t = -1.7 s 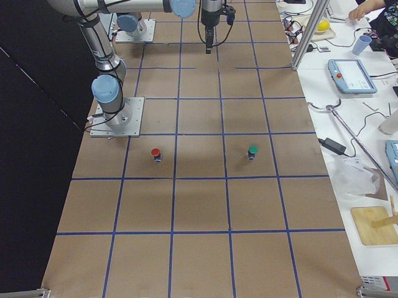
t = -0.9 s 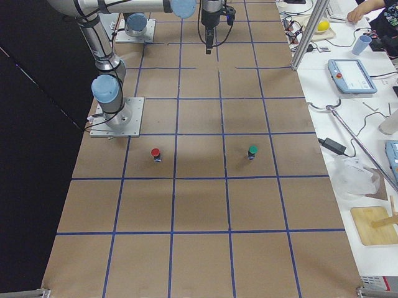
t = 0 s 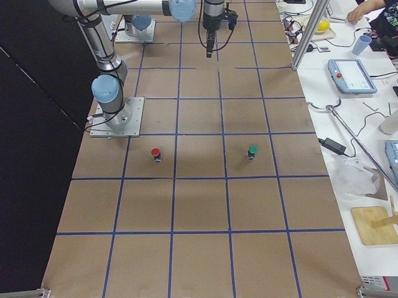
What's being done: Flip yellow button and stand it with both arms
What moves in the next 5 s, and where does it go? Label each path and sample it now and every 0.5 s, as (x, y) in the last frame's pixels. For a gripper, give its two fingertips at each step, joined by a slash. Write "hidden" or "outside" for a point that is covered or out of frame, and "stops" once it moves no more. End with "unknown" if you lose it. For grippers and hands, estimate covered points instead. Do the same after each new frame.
robot's left gripper: (204, 2)/(205, 9) (205, 6)/(206, 12) (205, 9)/(205, 13) (205, 9)/(205, 12) (210, 11)/(209, 13) (216, 13)/(216, 12) (218, 10)/(218, 6) (215, 8)/(214, 2) (212, 11)/(212, 5) (214, 10)/(213, 4) (215, 8)/(215, 2)
robot's right gripper: (209, 45)/(209, 57) (212, 43)/(207, 55) (216, 34)/(205, 46) (218, 29)/(204, 39) (220, 25)/(205, 34) (222, 22)/(206, 29) (226, 23)/(209, 27) (228, 18)/(211, 23) (226, 15)/(209, 20) (224, 15)/(207, 19) (222, 13)/(205, 17)

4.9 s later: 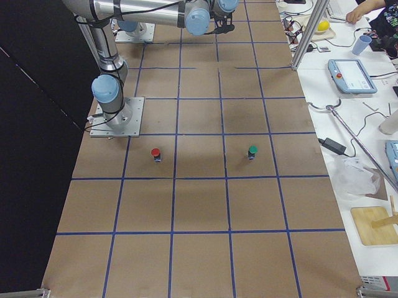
yellow push button: hidden hidden hidden hidden hidden hidden hidden (221, 47) (216, 69) (214, 91) (214, 112)
robot's left gripper: (214, 9)/(214, 3) (215, 8)/(215, 2) (215, 8)/(215, 2) (214, 8)/(214, 2) (213, 9)/(213, 2) (213, 10)/(213, 1) (214, 10)/outside (218, 3)/outside outside outside outside
robot's right gripper: (222, 14)/(205, 18) (222, 11)/(205, 15) (221, 11)/(206, 14) (219, 11)/(208, 14) (218, 12)/(210, 14) (218, 12)/(210, 14) (220, 15)/(212, 17) (224, 39)/(218, 44) (220, 64)/(220, 72) (218, 91)/(222, 98) (216, 118)/(223, 123)

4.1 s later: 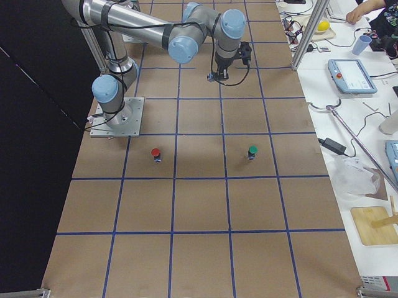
yellow push button: (214, 76) (214, 97) (214, 118) (214, 136) hidden hidden hidden hidden hidden hidden hidden
robot's right gripper: (219, 70)/(220, 78) (218, 101)/(223, 107) (215, 121)/(222, 126) (214, 131)/(222, 133) (211, 138)/(220, 140) (206, 137)/(214, 138) (203, 142)/(211, 143) (203, 143)/(210, 145) (202, 143)/(210, 145) (202, 143)/(210, 145) (198, 143)/(214, 146)

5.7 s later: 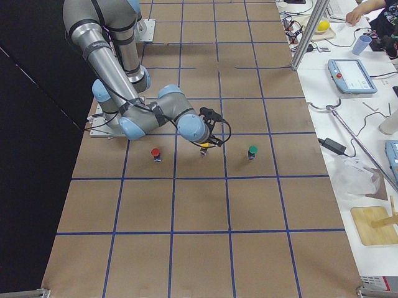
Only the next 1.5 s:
robot's right gripper: (199, 134)/(217, 143) (206, 104)/(220, 118) (217, 74)/(225, 88) (213, 51)/(212, 64)

